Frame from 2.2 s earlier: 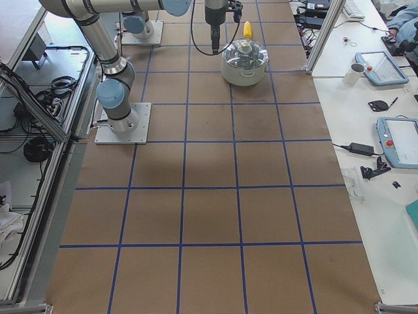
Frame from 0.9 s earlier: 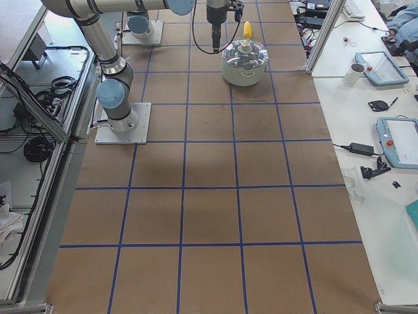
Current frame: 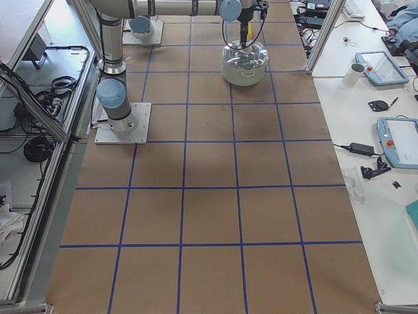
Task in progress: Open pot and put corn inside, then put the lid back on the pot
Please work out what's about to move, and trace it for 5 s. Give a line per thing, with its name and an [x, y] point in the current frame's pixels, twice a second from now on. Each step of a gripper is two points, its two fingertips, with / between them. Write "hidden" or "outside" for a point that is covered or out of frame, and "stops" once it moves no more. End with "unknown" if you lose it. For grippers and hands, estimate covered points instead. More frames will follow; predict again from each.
glass pot lid: [245, 53] [245, 53] [245, 53] [245, 53] [245, 52] [245, 52] [244, 50] [243, 45] [235, 48] [228, 53] [225, 55]
yellow corn cob: [248, 30] hidden hidden hidden hidden hidden hidden [253, 13] [250, 22] [248, 31] [248, 40]
robot's left gripper: [252, 13]/[241, 19] [254, 21]/[243, 26] [255, 23]/[243, 27] [254, 28]/[242, 32] [251, 31]/[245, 33] [254, 22]/[247, 25] [254, 14]/[249, 16] [254, 13]/[249, 15] [255, 18]/[249, 20] [252, 32]/[246, 34] [251, 40]/[245, 43]
robot's right gripper: [244, 36]/[244, 48] [245, 41]/[243, 52] [246, 44]/[245, 55] [247, 45]/[247, 55] [247, 44]/[246, 54] [246, 45]/[246, 53] [247, 46]/[247, 52] [244, 38]/[244, 44] [237, 37]/[237, 43] [229, 44]/[230, 51] [225, 45]/[227, 52]

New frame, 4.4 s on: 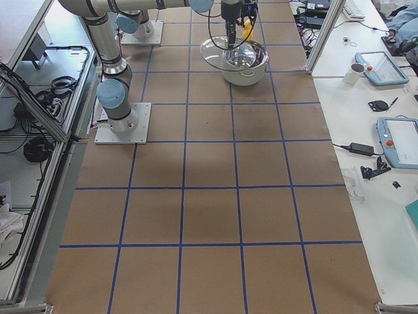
glass pot lid: [228, 53] [226, 54] [223, 56] [223, 56] [224, 55] [226, 54] [230, 52] [237, 50] [243, 47] stops
yellow corn cob: [248, 30] [248, 39] [247, 47] [244, 56] [242, 62] stops
robot's left gripper: [252, 30]/[246, 33] [251, 39]/[245, 41] [251, 49]/[245, 51] [251, 52]/[242, 55] [254, 44]/[240, 50] [248, 20]/[234, 27] [244, 6]/[234, 13] outside/[235, 4] outside/[234, 2] outside/[233, 3] outside/[231, 1]
robot's right gripper: [230, 43]/[231, 50] [225, 45]/[227, 52] [225, 45]/[226, 52] [225, 45]/[226, 52] [225, 45]/[226, 52] [226, 45]/[227, 52] [234, 40]/[235, 47] [241, 37]/[243, 43] [244, 40]/[245, 46] [245, 43]/[246, 49] [244, 44]/[246, 50]

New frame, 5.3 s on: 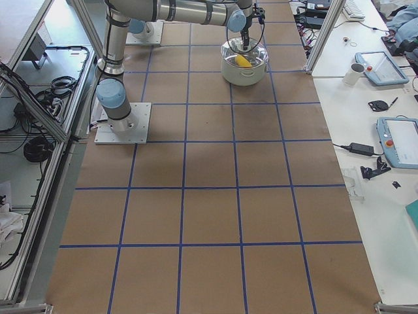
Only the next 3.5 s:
robot's left gripper: outside/[231, 1] outside/[231, 2] outside/[231, 2] outside/[231, 2] outside/[231, 3] outside/[231, 3] outside/[231, 0] outside
robot's right gripper: [244, 45]/[246, 51] [244, 46]/[246, 52] [246, 46]/[247, 52] [246, 47]/[247, 52] [246, 45]/[248, 54] [245, 36]/[247, 49] [229, 35]/[229, 47] [221, 37]/[221, 49]

